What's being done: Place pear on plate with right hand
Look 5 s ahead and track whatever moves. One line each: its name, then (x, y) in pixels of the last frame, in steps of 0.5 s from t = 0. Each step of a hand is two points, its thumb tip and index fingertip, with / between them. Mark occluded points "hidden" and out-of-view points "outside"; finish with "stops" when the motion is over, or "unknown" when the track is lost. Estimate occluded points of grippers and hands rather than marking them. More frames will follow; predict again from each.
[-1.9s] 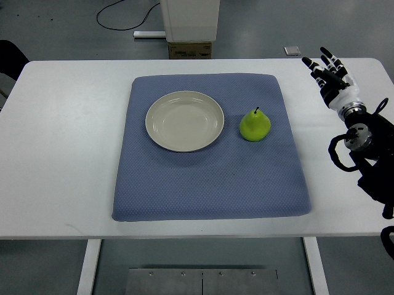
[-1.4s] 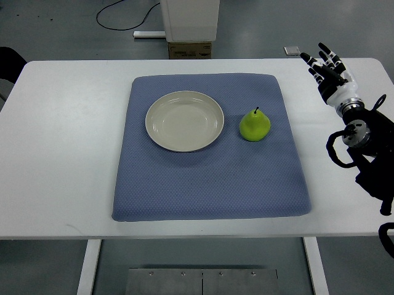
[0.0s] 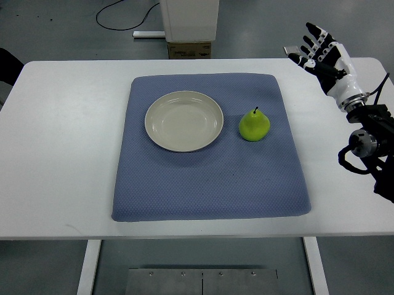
black and white robot hand: (289, 55)/(307, 24) (268, 80)/(279, 45) (257, 98)/(263, 61) (268, 85)/(279, 51) (276, 75)/(290, 40) (262, 88)/(274, 49) (240, 117)/(248, 75) (242, 124)/(250, 84) (244, 134)/(251, 96) (240, 137)/(246, 99) (238, 137)/(243, 102)

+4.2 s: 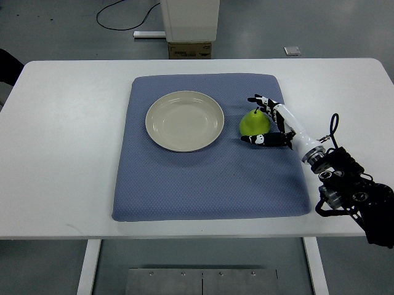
green pear: (255, 126) (255, 126) (252, 127) (249, 129) (235, 118) (215, 99) (197, 89) (190, 106) (194, 118) (198, 130) (197, 133)
black and white robot hand: (242, 138)/(248, 100) (239, 136)/(246, 99) (237, 137)/(242, 103) (235, 138)/(239, 107) (221, 128)/(224, 96) (200, 111)/(202, 76) (183, 102)/(183, 65) (176, 120)/(174, 83) (180, 130)/(177, 93) (185, 140)/(181, 103) (187, 144)/(184, 101)

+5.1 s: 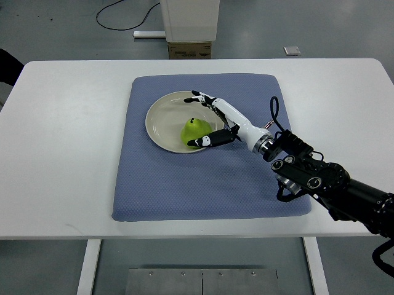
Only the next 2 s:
black and white robot hand: (188, 143)/(185, 100) (203, 128)/(201, 86) (248, 91)/(260, 53) (274, 72)/(293, 49) (293, 65)/(313, 50)

